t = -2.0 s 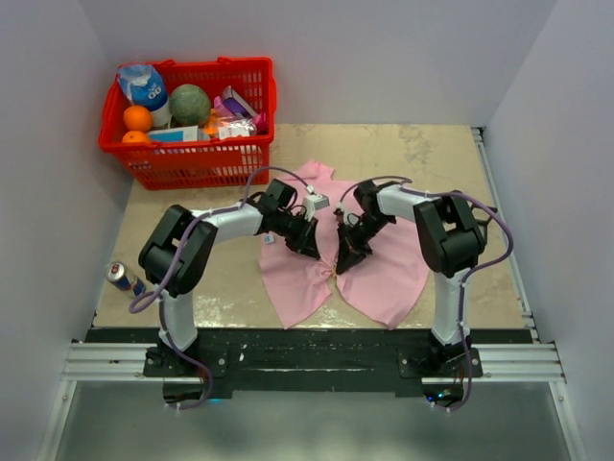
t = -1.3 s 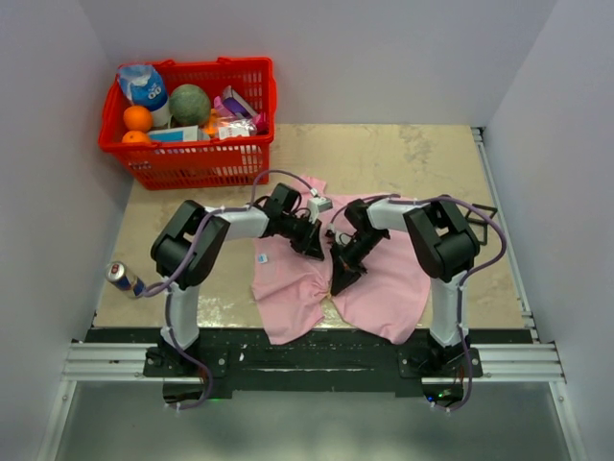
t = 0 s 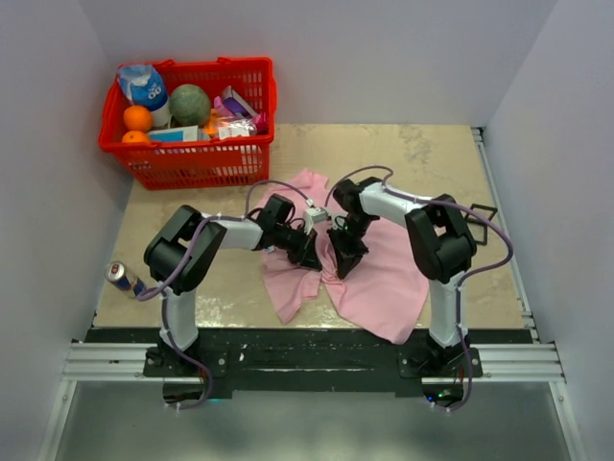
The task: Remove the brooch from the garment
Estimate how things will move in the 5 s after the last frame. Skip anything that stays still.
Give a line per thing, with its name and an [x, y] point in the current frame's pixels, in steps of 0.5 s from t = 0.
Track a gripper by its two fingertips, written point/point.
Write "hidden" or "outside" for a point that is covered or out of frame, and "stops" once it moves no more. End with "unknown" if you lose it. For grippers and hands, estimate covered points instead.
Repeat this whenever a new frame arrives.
gold brooch: hidden hidden hidden hidden hidden hidden hidden hidden [331, 228] [326, 241] [322, 244]
pink garment: [354, 252] [354, 250] [355, 245] [356, 238] [355, 237] [354, 235] [354, 235] [354, 236] [356, 240] stops
robot's left gripper: [321, 268]/[321, 268] [315, 267]/[315, 267] [311, 264]/[311, 264] [292, 283]/[292, 283] [308, 273]/[308, 276] [317, 263]/[317, 266] [316, 268]/[316, 268] [303, 277]/[303, 277] [287, 242]/[290, 252] [288, 237]/[290, 241] [306, 259]/[306, 259]
robot's right gripper: [341, 277]/[342, 277] [354, 247]/[354, 247] [349, 215]/[349, 215] [350, 205]/[350, 205] [352, 204]/[352, 204] [352, 200]/[352, 200] [358, 204]/[358, 204] [356, 163]/[356, 162] [336, 220]/[336, 220] [330, 252]/[330, 252] [327, 245]/[327, 245]

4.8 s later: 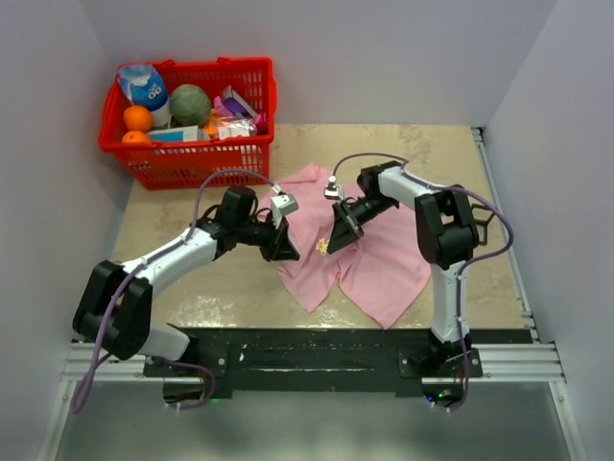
gold brooch: [322, 247] [321, 240] [320, 235] [320, 236] [320, 236] [320, 237] [319, 235] stops
robot's left gripper: [299, 257]/[299, 257] [312, 256]/[312, 256] [320, 254]/[320, 254] [319, 254]/[319, 254] [320, 250]/[320, 250] [311, 235]/[311, 235] [307, 247]/[307, 247] [322, 254]/[322, 254] [321, 250]/[321, 250] [318, 243]/[318, 243] [316, 237]/[316, 237]
robot's right gripper: [328, 251]/[328, 252] [326, 242]/[326, 242] [325, 242]/[325, 242] [325, 242]/[325, 242] [326, 243]/[326, 243] [325, 245]/[325, 245] [325, 241]/[325, 241] [321, 238]/[321, 238] stops

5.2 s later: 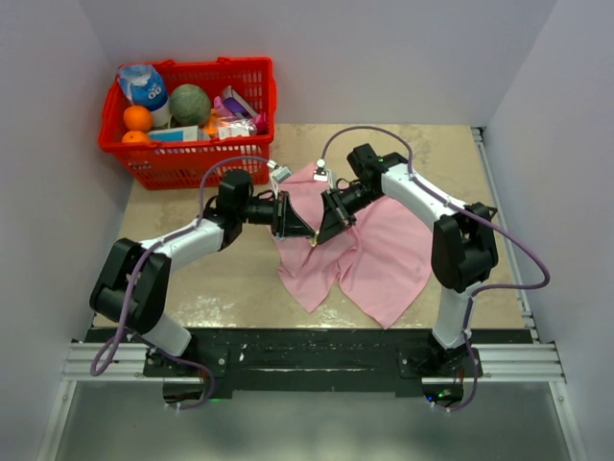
gold brooch: [313, 237] [312, 236] [312, 236] [310, 241] [310, 241] [310, 241] [309, 241] [309, 240] [308, 240] [309, 250] [312, 268]
robot's left gripper: [314, 233]/[314, 233] [303, 241]/[303, 241] [310, 245]/[310, 245] [310, 245]/[310, 245] [310, 247]/[310, 247] [311, 249]/[311, 249] [313, 246]/[313, 246] [311, 245]/[311, 245] [304, 247]/[304, 247] [297, 251]/[297, 251] [297, 266]/[297, 266]
robot's right gripper: [318, 242]/[318, 242] [317, 242]/[317, 242] [317, 242]/[317, 242] [315, 247]/[315, 247] [315, 247]/[315, 247] [316, 247]/[316, 247] [315, 249]/[315, 249] [314, 247]/[314, 247] [313, 245]/[313, 245] [318, 255]/[318, 255] [321, 279]/[321, 279]

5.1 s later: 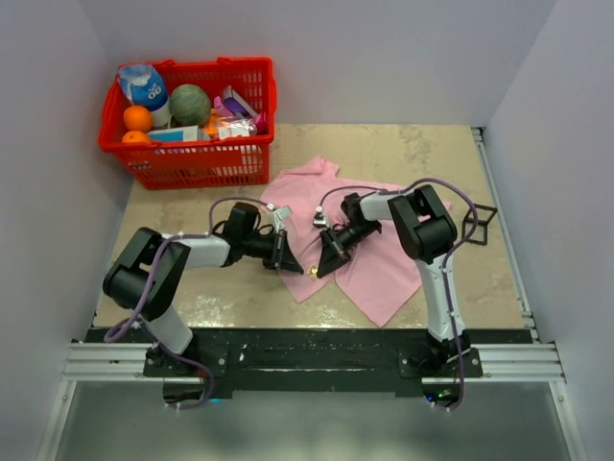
gold brooch: [313, 272] [314, 270] [313, 269] [314, 268] [314, 267] [313, 266] [314, 263] [318, 254] [316, 254] [316, 252] [313, 249]
robot's left gripper: [302, 271]/[302, 271] [311, 271]/[311, 271] [314, 267]/[314, 267] [313, 267]/[313, 267] [315, 265]/[315, 265] [307, 262]/[307, 262] [298, 269]/[298, 269] [306, 264]/[306, 264] [314, 262]/[314, 262] [313, 260]/[313, 260] [309, 257]/[309, 257]
robot's right gripper: [319, 277]/[319, 277] [318, 275]/[318, 275] [318, 274]/[319, 274] [319, 274]/[319, 274] [319, 272]/[319, 272] [319, 271]/[319, 271] [319, 270]/[319, 270] [322, 256]/[322, 256] [321, 259]/[321, 259] [319, 256]/[319, 256] [314, 246]/[314, 246]

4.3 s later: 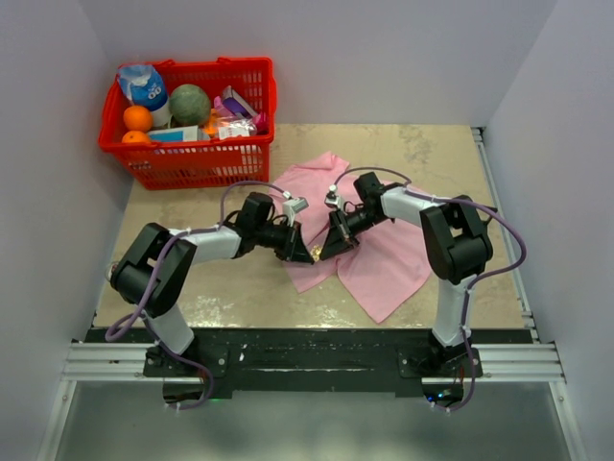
robot's right gripper: [320, 258]/[320, 258] [315, 247]/[315, 247] [313, 247]/[313, 247] [312, 252]/[312, 252] [315, 257]/[315, 257] [317, 270]/[317, 270] stops

